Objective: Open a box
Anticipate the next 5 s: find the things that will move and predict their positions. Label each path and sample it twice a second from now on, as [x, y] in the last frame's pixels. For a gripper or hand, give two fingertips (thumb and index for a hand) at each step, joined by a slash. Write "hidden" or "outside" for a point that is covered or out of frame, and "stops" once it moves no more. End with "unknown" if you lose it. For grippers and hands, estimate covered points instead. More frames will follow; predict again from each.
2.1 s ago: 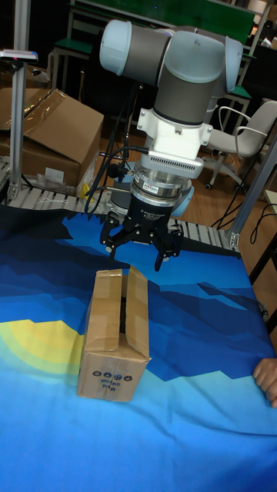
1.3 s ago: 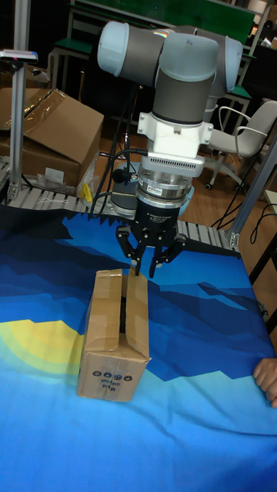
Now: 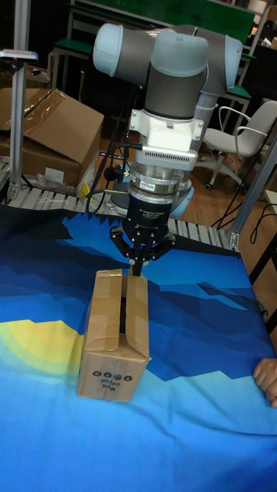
black two-finger gripper: [134, 275]/[138, 276] [139, 275]/[143, 276] [161, 272]/[165, 273] [187, 268]/[191, 269] [197, 268]/[201, 268] [198, 271]/[202, 272] [197, 273]/[201, 274] [192, 275]/[196, 275] [160, 281]/[164, 281] [133, 287]/[137, 287] [129, 292]/[133, 293]

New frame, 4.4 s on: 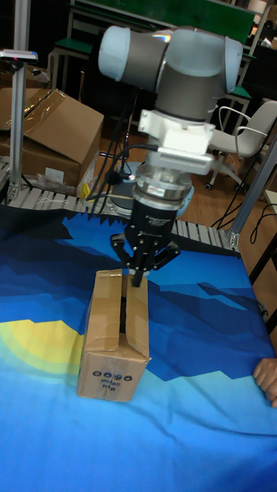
cardboard box with printed symbols: [115, 336] [115, 337] [115, 337] [116, 337] [123, 336] [124, 336] [124, 337] [123, 336] stops
black two-finger gripper: [134, 286]/[138, 286] [130, 291]/[134, 292] [126, 296]/[130, 297] [129, 299]/[133, 300] [158, 298]/[162, 299] [173, 308]/[177, 309] [176, 319]/[180, 319] [169, 319]/[173, 320] [161, 309]/[165, 310] [152, 306]/[156, 307] [138, 305]/[142, 305]
human hand: [275, 400]/[273, 406] [275, 400]/[273, 406] [275, 400]/[273, 406] [275, 400]/[273, 406] [275, 400]/[273, 406] [275, 400]/[273, 406] [275, 400]/[273, 406] [275, 400]/[273, 406] [275, 400]/[273, 406] [253, 374]/[249, 377] [198, 311]/[188, 304]

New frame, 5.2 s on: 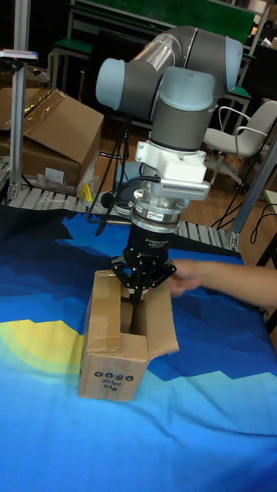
cardboard box with printed symbols: [122, 335] [120, 336] [117, 338] [116, 338] [114, 338] [110, 338] [111, 335] [111, 333] [109, 332] stops
black two-finger gripper: [132, 304]/[136, 305] [130, 302]/[134, 303] [127, 301]/[131, 302] [128, 304]/[132, 305] [126, 307]/[130, 308] [111, 302]/[115, 303] [99, 291]/[103, 291] [91, 286]/[95, 287] [86, 290]/[90, 291] [79, 293]/[83, 294] [81, 304]/[85, 305]
human hand: [175, 285]/[163, 275] [168, 291]/[159, 282] [160, 297]/[155, 288] [156, 301]/[153, 292] [156, 301]/[153, 292] [155, 302]/[152, 293] [155, 301]/[152, 291] [155, 299]/[151, 288] stops

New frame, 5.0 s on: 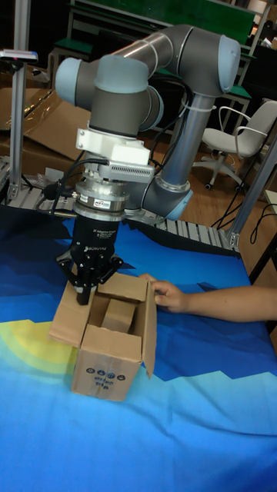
cardboard box with printed symbols: [108, 334] [110, 333] [113, 331] [116, 331] [117, 332] [117, 331] [114, 330] [112, 332] [118, 333] [115, 331] [112, 330]
black two-finger gripper: [81, 304]/[85, 305] [84, 308]/[89, 308] [89, 303]/[94, 303] [103, 302]/[107, 302] [121, 307]/[125, 308] [101, 297]/[105, 298] [85, 293]/[89, 294] [78, 298]/[82, 299] [80, 306]/[85, 307] [94, 302]/[98, 303] [105, 300]/[109, 300]
human hand: [156, 299]/[151, 286] [168, 285]/[154, 281] [172, 277]/[153, 278] [171, 278]/[151, 277] [168, 281]/[151, 276] [168, 281]/[151, 277] [155, 271]/[137, 270] [130, 271]/[113, 270] [103, 283]/[92, 279] [123, 275]/[110, 270] [138, 268]/[125, 262]

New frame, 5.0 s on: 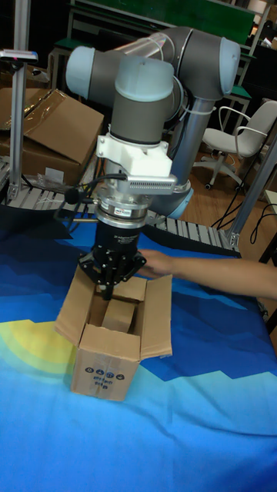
cardboard box with printed symbols: [112, 330] [112, 329] [113, 329] [115, 324] [120, 313] [120, 311] stops
small plain cardboard box: [118, 317] [118, 317] [118, 317] [120, 313] [122, 303] [122, 301] stops
black two-finger gripper: [105, 300]/[109, 300] [114, 305]/[117, 305] [122, 310]/[126, 310] [124, 304]/[128, 304] [128, 290]/[132, 290] [130, 279]/[134, 279] [130, 273]/[134, 273] [131, 268]/[135, 268] [132, 264]/[136, 264] [134, 263]/[138, 263] [136, 261]/[140, 261]
human hand: [138, 268]/[125, 262] [159, 285]/[149, 283] [180, 301]/[174, 304] [184, 302]/[179, 307] [187, 306]/[180, 309] [194, 318]/[180, 316] [185, 313]/[173, 309] [177, 308]/[167, 302] [170, 303]/[161, 295] [165, 297]/[157, 286] [160, 292]/[152, 276]

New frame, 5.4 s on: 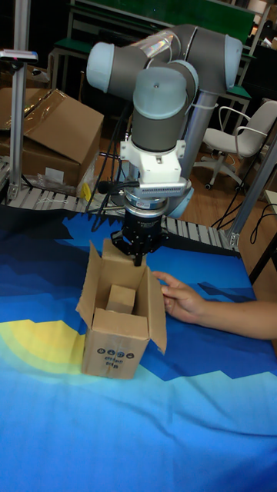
black two-finger gripper: [135, 265]/[139, 266] [136, 266]/[139, 267] [136, 267]/[140, 267] [133, 282]/[137, 283] [129, 301]/[133, 301] [129, 309]/[133, 310] [129, 308]/[133, 309] [127, 320]/[131, 320] [126, 329]/[129, 329] [127, 328]/[131, 328] [126, 320]/[130, 321]
human hand: [162, 289]/[152, 274] [160, 291]/[151, 274] [158, 292]/[149, 275] stops

